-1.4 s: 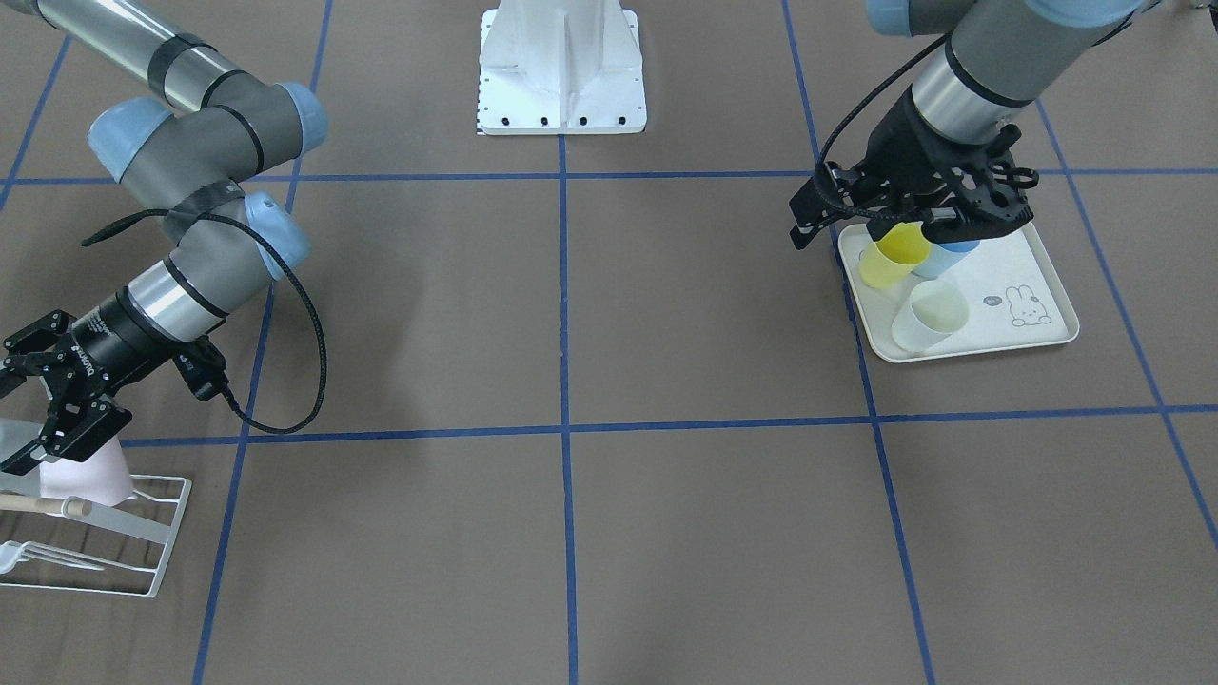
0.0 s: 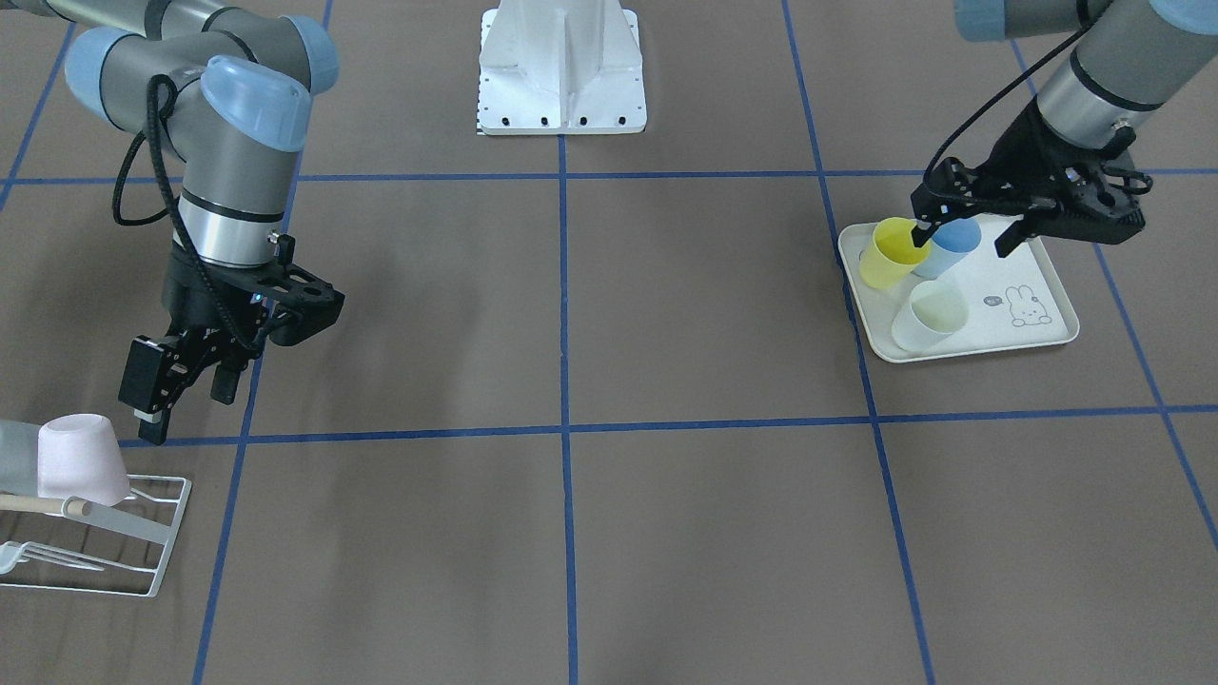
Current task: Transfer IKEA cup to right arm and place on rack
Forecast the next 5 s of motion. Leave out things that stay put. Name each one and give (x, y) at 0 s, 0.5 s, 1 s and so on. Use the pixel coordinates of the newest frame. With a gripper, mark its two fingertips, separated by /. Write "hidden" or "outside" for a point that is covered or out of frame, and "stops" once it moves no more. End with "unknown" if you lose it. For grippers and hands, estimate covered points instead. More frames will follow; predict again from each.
cream white cup: (929, 318) (929, 318) (929, 318) (929, 318) (929, 318) (929, 310) (929, 296) (929, 281) (890, 262) (812, 238) (759, 217)
robot's left gripper: (978, 249)/(901, 240) (1040, 263)/(962, 252) (1027, 294)/(956, 289) (1012, 319)/(947, 316) (1004, 306)/(941, 303) (990, 303)/(935, 300) (955, 305)/(950, 305) (950, 286)/(949, 285) (945, 261)/(943, 261) (846, 232)/(844, 232) (787, 200)/(786, 200)
robot's right gripper: (218, 402)/(155, 439) (338, 373)/(252, 403) (421, 324)/(336, 355) (430, 310)/(347, 342) (430, 310)/(347, 342) (431, 310)/(348, 342) (428, 311)/(346, 343) (444, 311)/(363, 347) (481, 304)/(400, 347) (552, 264)/(475, 311) (603, 224)/(533, 275)

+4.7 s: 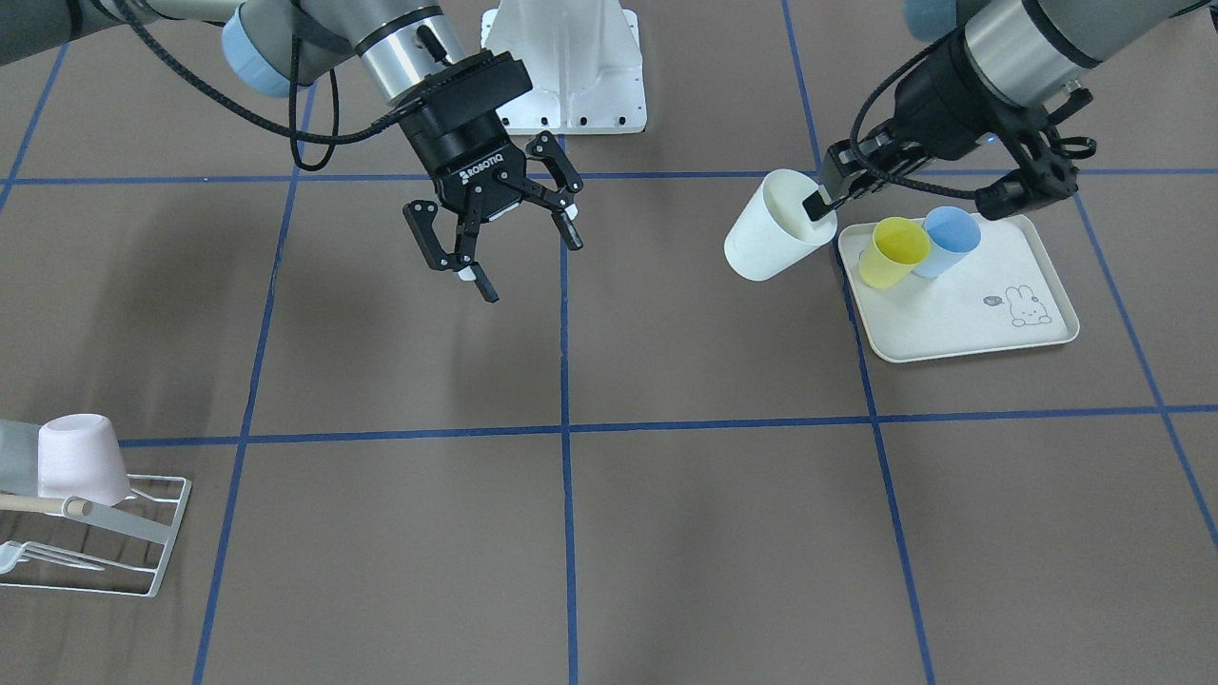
cream white cup: (776, 226) (745, 210) (713, 193) (689, 180) (672, 172) (656, 163) (641, 164) (628, 177) (615, 190) (537, 236) (423, 301)
robot's left gripper: (810, 211)/(809, 211) (771, 194)/(770, 194) (744, 175)/(742, 175) (715, 162)/(714, 162) (694, 152)/(693, 153) (683, 146)/(682, 147) (681, 145)/(679, 145) (679, 142)/(676, 142) (716, 131)/(656, 129) (755, 170)/(691, 166) (845, 244)/(783, 243)
robot's right gripper: (580, 245)/(506, 293) (622, 209)/(558, 264) (652, 169)/(604, 224) (657, 163)/(609, 216) (657, 161)/(609, 214) (656, 161)/(609, 212) (652, 172)/(617, 211) (642, 182)/(606, 215) (630, 195)/(591, 226) (567, 246)/(529, 271) (451, 299)/(405, 319)

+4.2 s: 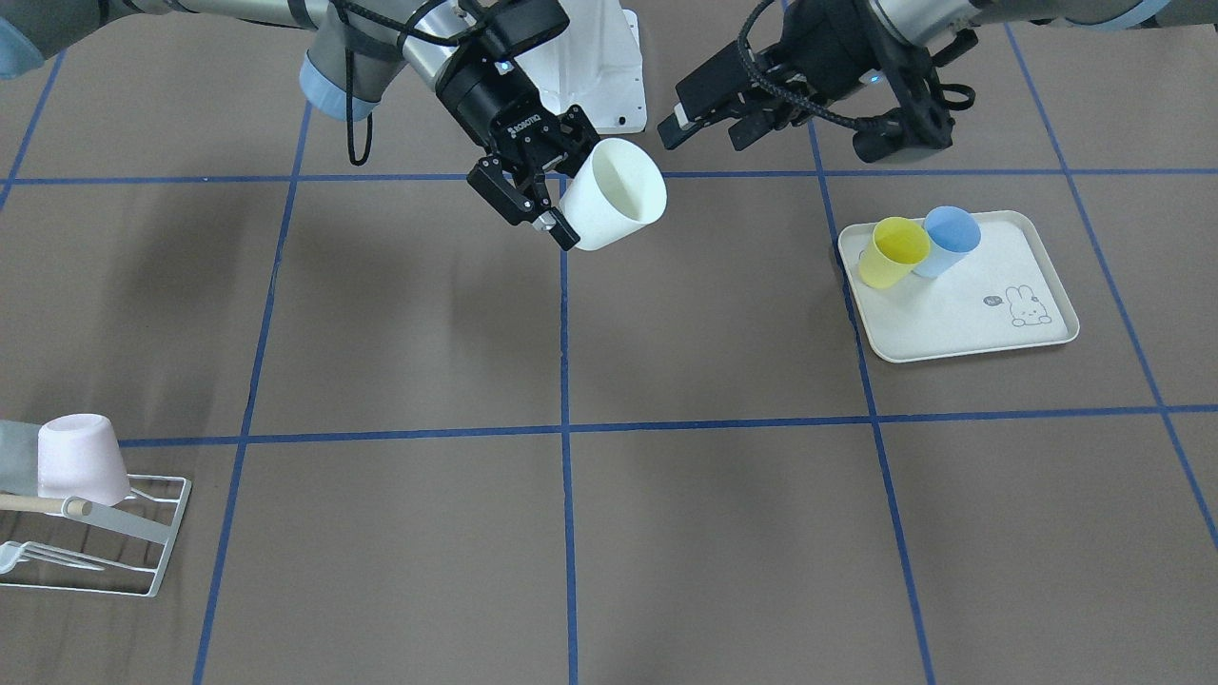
cream white cup: (611, 194) (498, 259) (384, 323) (327, 356) hidden hidden hidden hidden hidden hidden hidden
robot's left gripper: (726, 137)/(661, 134) (781, 193)/(718, 189) (879, 272)/(814, 273) (950, 302)/(875, 301) stops
robot's right gripper: (613, 213)/(575, 243) (534, 262)/(494, 285) (402, 318)/(355, 337) (188, 373)/(143, 400) outside outside outside outside outside outside outside

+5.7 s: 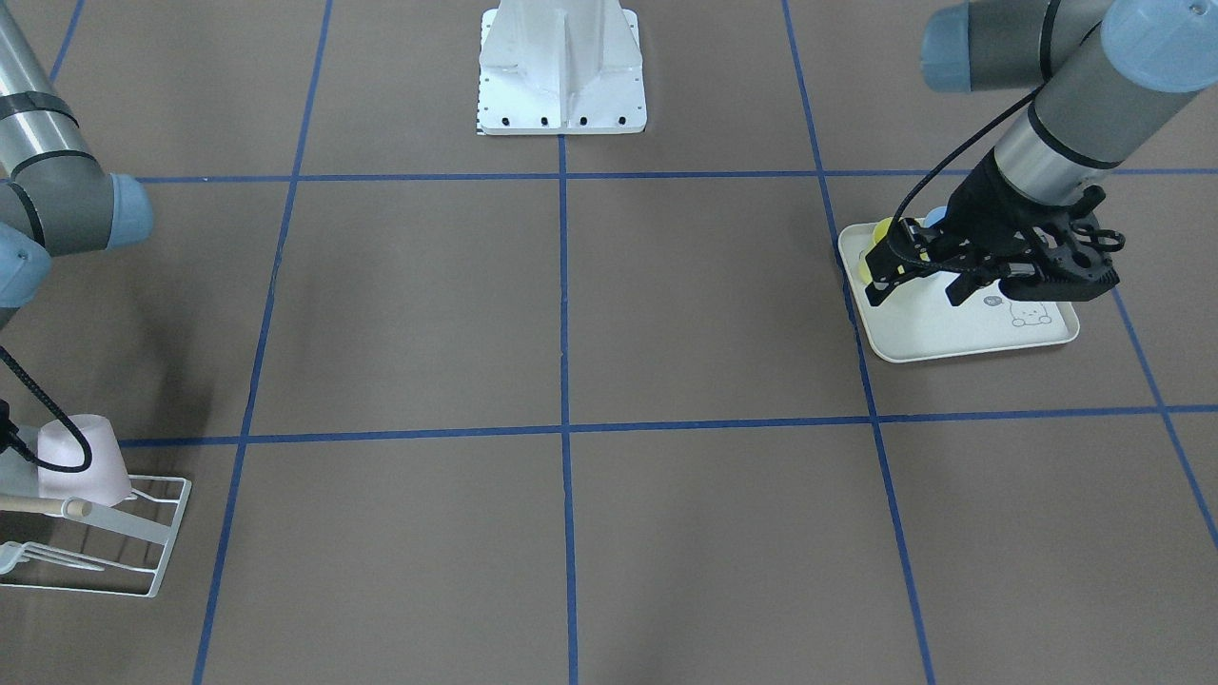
robot's left gripper: (946, 300)/(872, 298) (946, 299)/(871, 298) (960, 297)/(885, 293) (1032, 263)/(955, 258) (1052, 233)/(982, 225) (1015, 226)/(951, 220) (1011, 234)/(953, 230) (965, 227)/(959, 226) (980, 213)/(979, 213) (1022, 199)/(1021, 199) (966, 221)/(965, 221)
robot's right gripper: outside outside outside (64, 458)/outside (193, 385)/(80, 431) (264, 328)/(172, 378) (276, 323)/(187, 373) (279, 323)/(192, 373) (293, 319)/(209, 369) (312, 318)/(232, 367) (338, 323)/(260, 376)

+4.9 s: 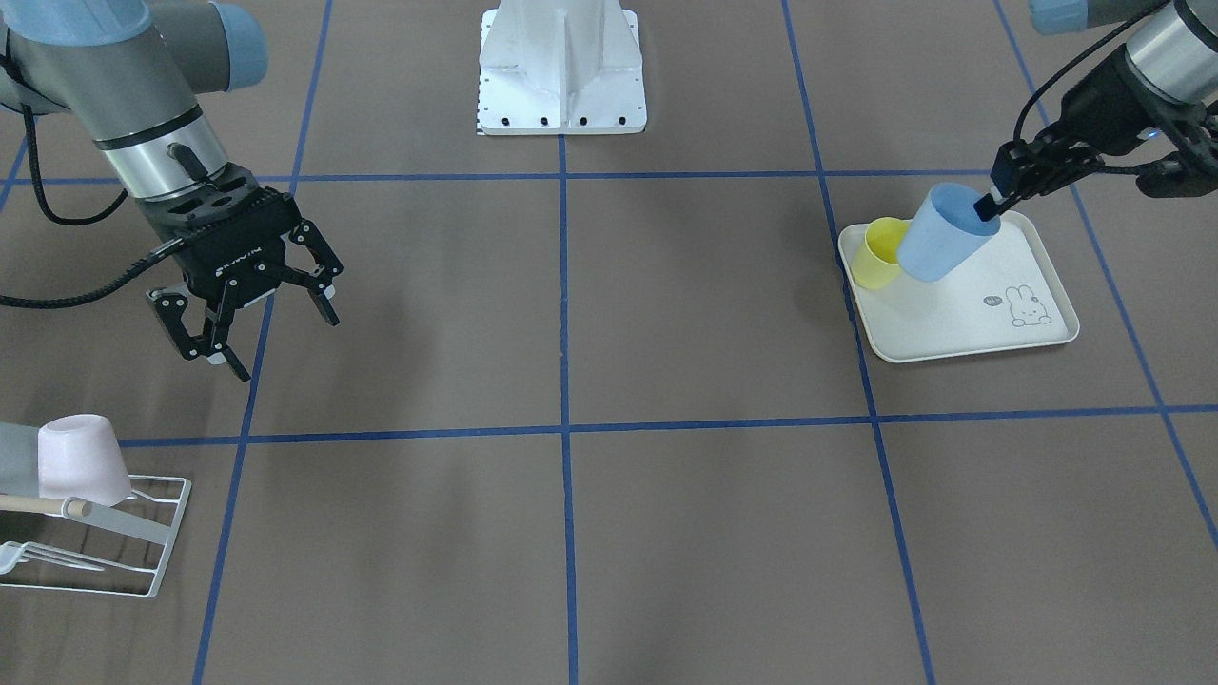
light blue cup: (946, 232) (862, 248) (778, 263) (694, 279) (658, 262) (631, 245) (605, 228) (593, 222) (586, 217) stops
robot's left gripper: (989, 211)/(988, 211) (897, 247)/(896, 247) (796, 252)/(795, 252) (731, 249)/(730, 250) (696, 231)/(695, 232) (662, 210)/(661, 211) (637, 197)/(636, 198) (626, 190)/(626, 191) (621, 187)/(620, 188) stops
robot's right gripper: (331, 324)/(251, 374) (368, 329)/(295, 384) (436, 324)/(372, 382) (504, 283)/(449, 342) (572, 243)/(518, 301) (593, 221)/(530, 277) (596, 218)/(532, 273) (598, 217)/(534, 272) (595, 221)/(530, 274) (594, 224)/(533, 273) (590, 236)/(546, 272)

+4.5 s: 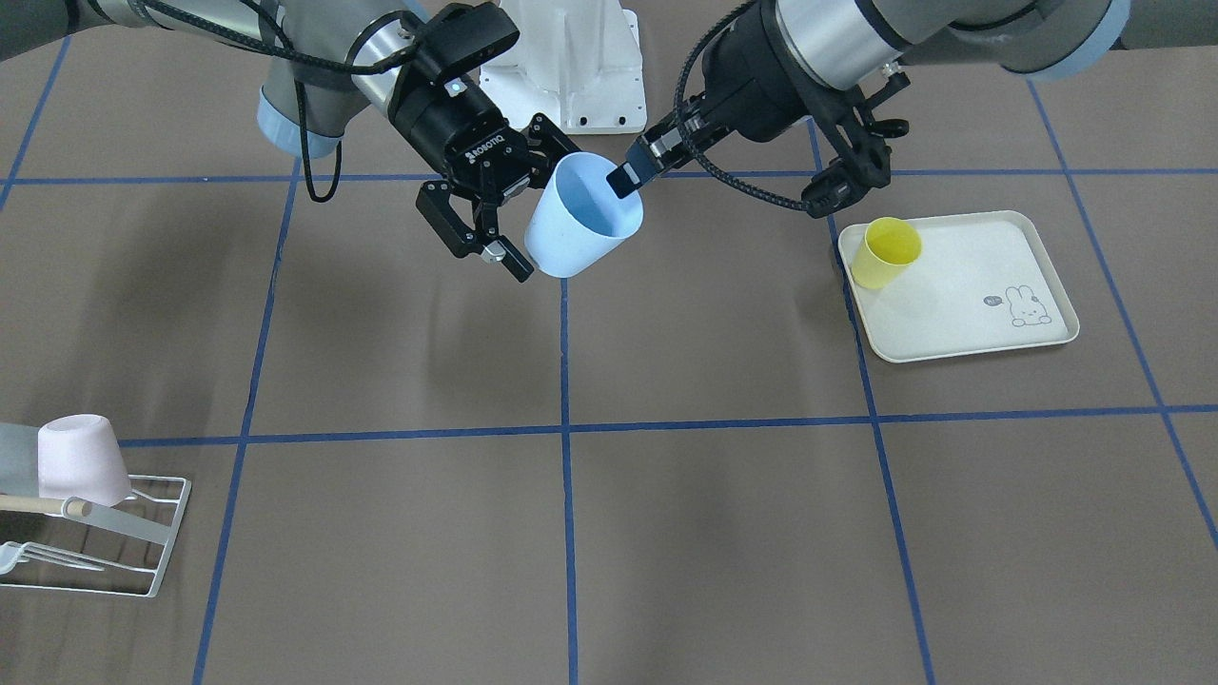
light blue cup: (582, 215) (580, 217) (577, 221) (552, 256) (527, 292) (415, 335) (232, 385) (57, 432) hidden hidden hidden
robot's left gripper: (616, 186)/(615, 186) (616, 185)/(614, 186) (629, 170)/(594, 185) (661, 165)/(599, 185) (706, 208)/(644, 223) (757, 252)/(689, 263) (832, 284)/(757, 286) (886, 282)/(812, 281) stops
robot's right gripper: (594, 223)/(532, 273) (591, 234)/(545, 272) (584, 242)/(541, 277) (568, 272)/(524, 305) (508, 314)/(460, 342) (392, 336)/(334, 368) (188, 388)/(120, 424) outside outside outside outside

